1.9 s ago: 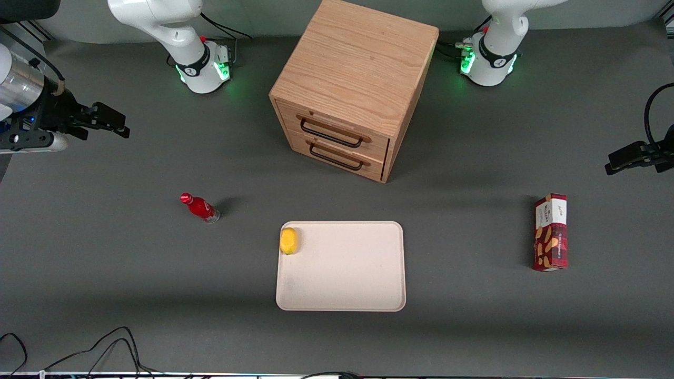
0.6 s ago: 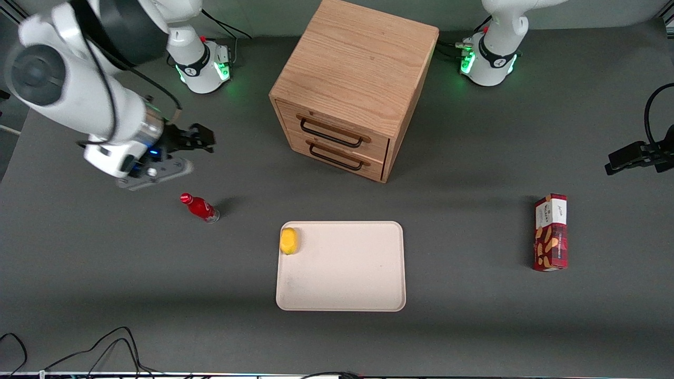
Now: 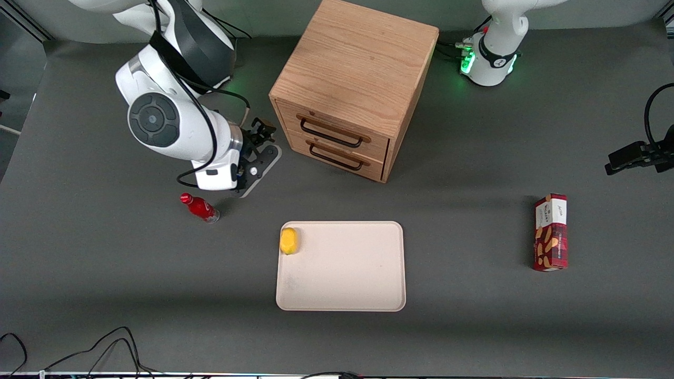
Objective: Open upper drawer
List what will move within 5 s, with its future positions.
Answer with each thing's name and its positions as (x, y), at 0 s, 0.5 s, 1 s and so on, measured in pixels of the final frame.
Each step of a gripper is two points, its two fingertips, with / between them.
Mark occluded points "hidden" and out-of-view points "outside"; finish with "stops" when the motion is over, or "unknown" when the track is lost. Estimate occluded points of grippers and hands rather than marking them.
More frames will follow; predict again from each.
wooden upper drawer with black handle: (351, 89) (351, 89) (351, 89) (351, 89) (351, 89) (351, 89) (351, 89) (351, 89) (349, 93) (347, 99) (344, 105)
gripper: (247, 167)/(271, 140) (280, 163)/(297, 131) (304, 160)/(315, 126) (311, 163)/(321, 130) (318, 163)/(327, 130) (319, 166)/(329, 134) (321, 167)/(330, 135) (321, 168)/(330, 137) (320, 170)/(329, 139) (314, 179)/(324, 148) (312, 186)/(322, 155)

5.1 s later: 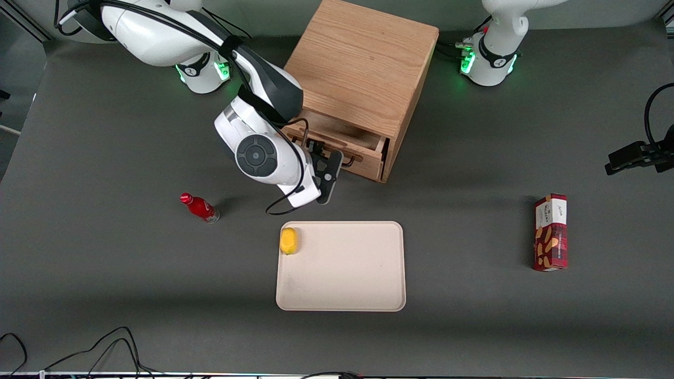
wooden upper drawer with black handle: (343, 106) (339, 115) (337, 121) (335, 124) (333, 130) (330, 137) (328, 143) (326, 148) (324, 152) (321, 158) (320, 162)
gripper: (311, 187)/(321, 156) (307, 195)/(318, 164) (302, 201)/(313, 170) (300, 205)/(312, 174) (296, 211)/(309, 180) (292, 216)/(306, 185) (285, 225)/(299, 194) (281, 229)/(296, 198) (281, 235)/(296, 204) (277, 242)/(293, 211) (271, 247)/(288, 216)

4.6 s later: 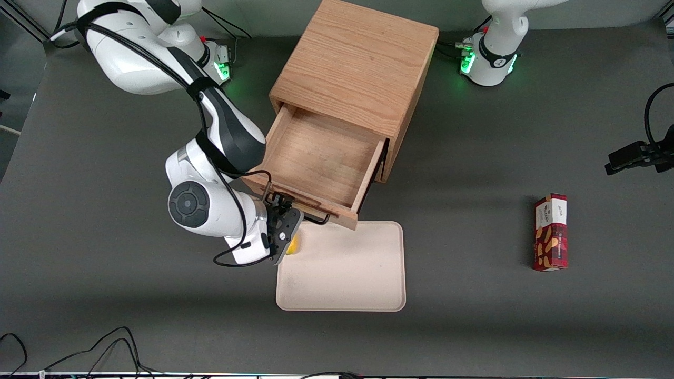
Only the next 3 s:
gripper: (277, 243)/(292, 212) (271, 248)/(287, 217) (268, 251)/(285, 220) (267, 248)/(285, 215) (237, 221)/(258, 185) (169, 165)/(203, 139) (95, 133)/(136, 126)

